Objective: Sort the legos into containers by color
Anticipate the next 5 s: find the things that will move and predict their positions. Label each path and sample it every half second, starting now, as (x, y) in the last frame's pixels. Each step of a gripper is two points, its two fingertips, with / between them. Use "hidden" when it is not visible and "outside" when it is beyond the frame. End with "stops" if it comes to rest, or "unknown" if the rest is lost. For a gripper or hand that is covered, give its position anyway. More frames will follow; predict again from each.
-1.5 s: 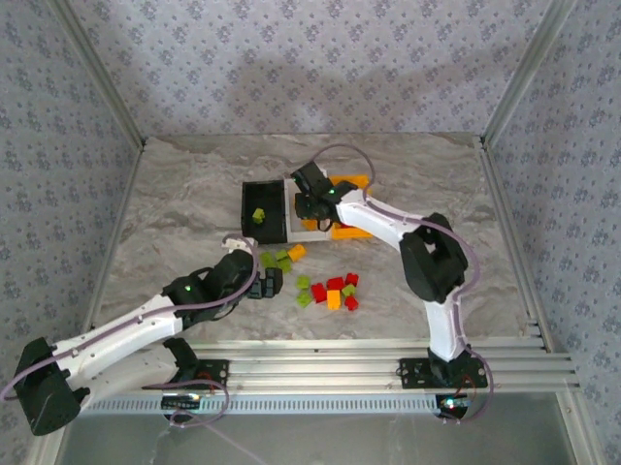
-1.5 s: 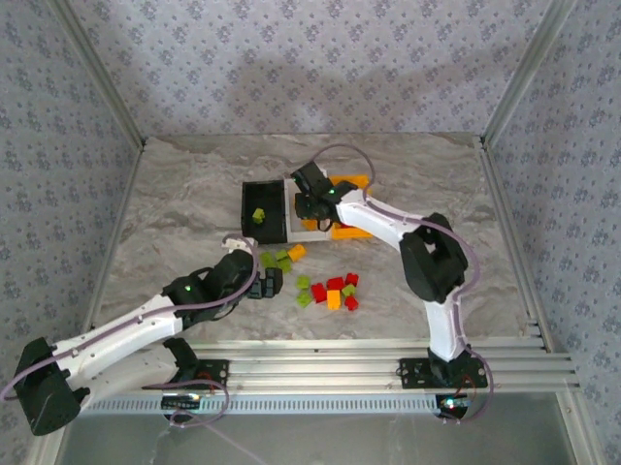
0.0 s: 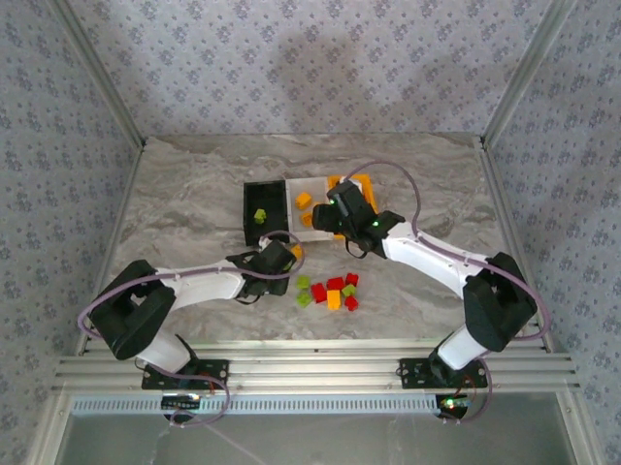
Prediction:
robot's left gripper: (264, 276)/(281, 280) (268, 276)/(278, 278) (258, 240)/(268, 240) (256, 208)/(266, 206) (254, 207)/(287, 203) (248, 268)/(281, 270) (287, 297)/(308, 309) (294, 296)/(310, 307) (301, 300)/(309, 306) (278, 272)/(287, 276) (259, 207)/(269, 206)
robot's right gripper: (320, 214)/(344, 216) (322, 215)/(346, 218) (329, 221)/(352, 224) (333, 229)/(357, 232) (328, 253)/(353, 253) (303, 280)/(325, 273) (335, 264)/(360, 262) (344, 258)/(369, 257) (347, 258)/(372, 258) stops

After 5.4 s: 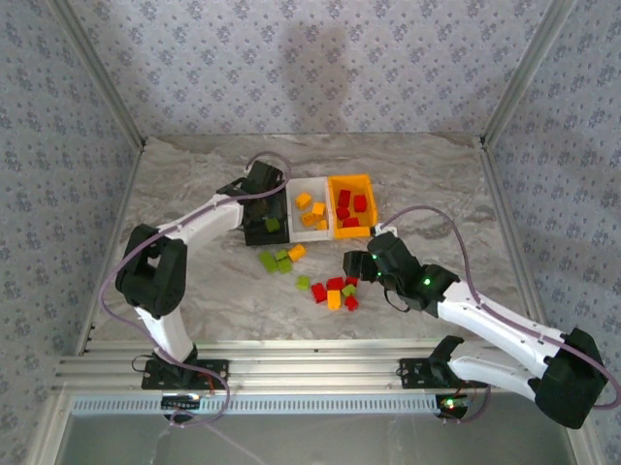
small red lego: (351, 279) hidden hidden hidden hidden hidden hidden (355, 214) stops
robot's left gripper: (256, 208)/(276, 206) (265, 219)/(299, 218) (256, 255)/(289, 253) (254, 259)/(287, 257) (251, 266)/(284, 265) (251, 270)/(283, 269) (257, 274)/(286, 276) (289, 277)/(310, 283) (297, 274)/(314, 279) (296, 279)/(305, 282) (264, 231)/(274, 230)
robot's right gripper: (349, 257)/(375, 258) (347, 268)/(372, 269) (345, 272)/(366, 276) (352, 273)/(361, 274) (352, 208)/(361, 210) (343, 193)/(361, 196) (332, 197)/(356, 199) (355, 229)/(379, 232) (363, 229)/(387, 234) stops

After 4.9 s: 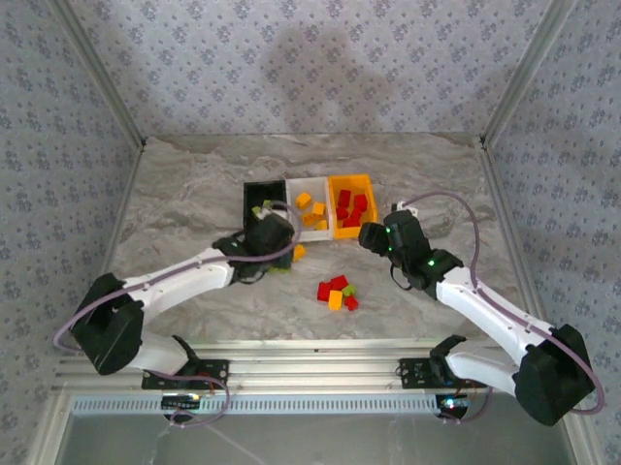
red lego brick: (339, 283) (339, 283) (339, 283) (339, 283) hidden hidden hidden hidden hidden (345, 201) (346, 200)
robot's left gripper: (277, 248)/(287, 249) (254, 212)/(263, 211) (248, 208)/(278, 203) (256, 257)/(290, 258) (251, 268)/(284, 267) (248, 270)/(281, 269) (246, 270)/(279, 269) (245, 271)/(278, 270) (246, 274)/(279, 272) (262, 276)/(294, 279) (306, 279)/(327, 288)
robot's right gripper: (367, 229)/(390, 235) (368, 233)/(391, 239) (363, 240)/(387, 246) (343, 279)/(367, 279) (334, 279)/(357, 277) (348, 272)/(374, 271) (349, 277)/(362, 277) (349, 226)/(363, 228) (346, 192)/(359, 194) (341, 192)/(364, 197) (359, 224)/(383, 228)

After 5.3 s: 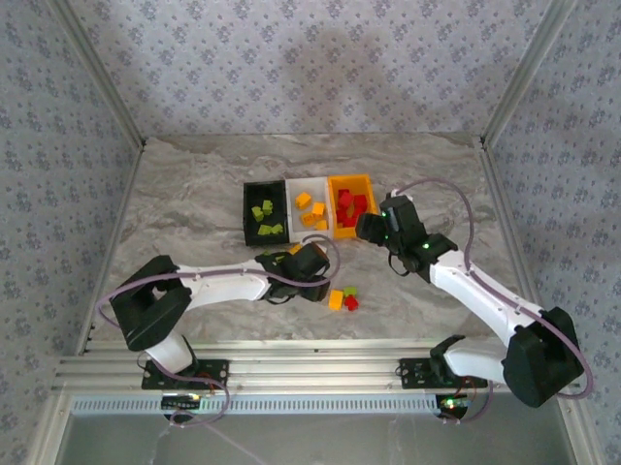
small green lego: (349, 291) (349, 291) (349, 291) (349, 291) (349, 291) (349, 291) hidden hidden hidden hidden (349, 277)
small red lego: (351, 302) (351, 302) (351, 302) (351, 302) (351, 302) (351, 302) hidden hidden hidden hidden (353, 288)
robot's left gripper: (302, 278)/(321, 285) (303, 276)/(327, 287) (308, 286)/(320, 291) (317, 245)/(327, 247) (343, 200)/(353, 202) (343, 198)/(368, 203) (297, 225)/(329, 229) (258, 255)/(291, 256) (246, 260)/(279, 260) (238, 264)/(272, 263) (237, 268)/(270, 267)
robot's right gripper: (363, 222)/(388, 227) (366, 223)/(390, 228) (371, 225)/(396, 231) (375, 235)/(399, 242) (375, 240)/(399, 248) (372, 243)/(396, 250) (335, 286)/(360, 282) (321, 318)/(344, 310) (325, 304)/(344, 299) (313, 264)/(323, 261) (306, 206)/(316, 205)

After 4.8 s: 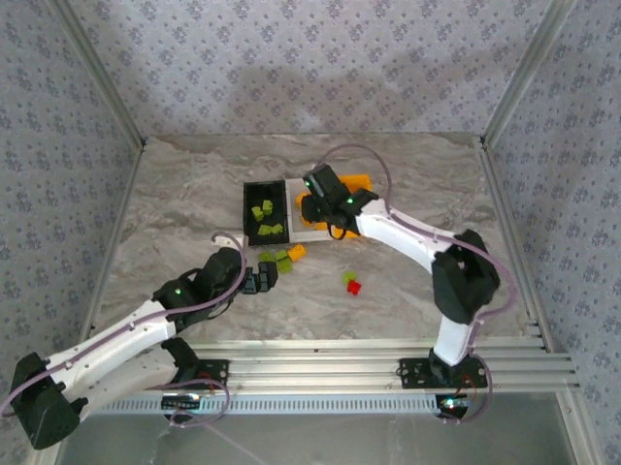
small green lego: (349, 277) (349, 277) (349, 277) hidden hidden hidden hidden hidden hidden (271, 213) (271, 213)
robot's left gripper: (237, 267)/(271, 266) (236, 269)/(270, 268) (235, 269)/(269, 269) (236, 271)/(270, 270) (236, 273)/(270, 271) (226, 273)/(260, 270) (219, 279)/(253, 275) (218, 278)/(252, 274) (218, 278)/(252, 273) (224, 280)/(258, 275) (226, 281)/(260, 276)
robot's right gripper: (309, 207)/(318, 207) (296, 201)/(318, 199) (319, 244)/(344, 241) (340, 278)/(365, 275) (339, 274)/(351, 272) (300, 236)/(310, 234) (261, 202)/(273, 200) (273, 206)/(296, 202) (337, 280)/(362, 279) (342, 288)/(363, 288) (340, 276)/(352, 276)

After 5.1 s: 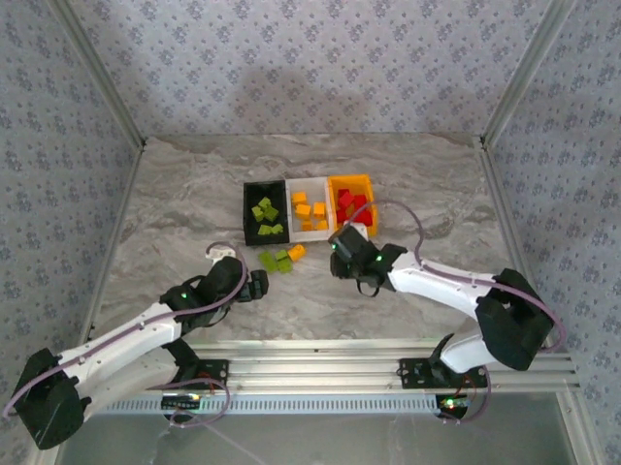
robot's left gripper: (226, 281)/(260, 276) (227, 281)/(261, 277) (232, 275)/(267, 273) (256, 260)/(285, 264) (250, 260)/(273, 260) (231, 277)/(258, 275) (246, 272)/(268, 272) (251, 274)/(260, 274) (258, 221)/(267, 220) (254, 204)/(273, 201) (259, 233)/(287, 231)
robot's right gripper: (338, 263)/(350, 263) (349, 201)/(360, 203) (339, 191)/(362, 195) (343, 212)/(366, 216) (346, 211)/(370, 216) (348, 210)/(372, 215) (350, 213)/(373, 217) (352, 213)/(375, 218) (358, 221)/(381, 227) (364, 222)/(387, 228) (366, 225)/(390, 233)

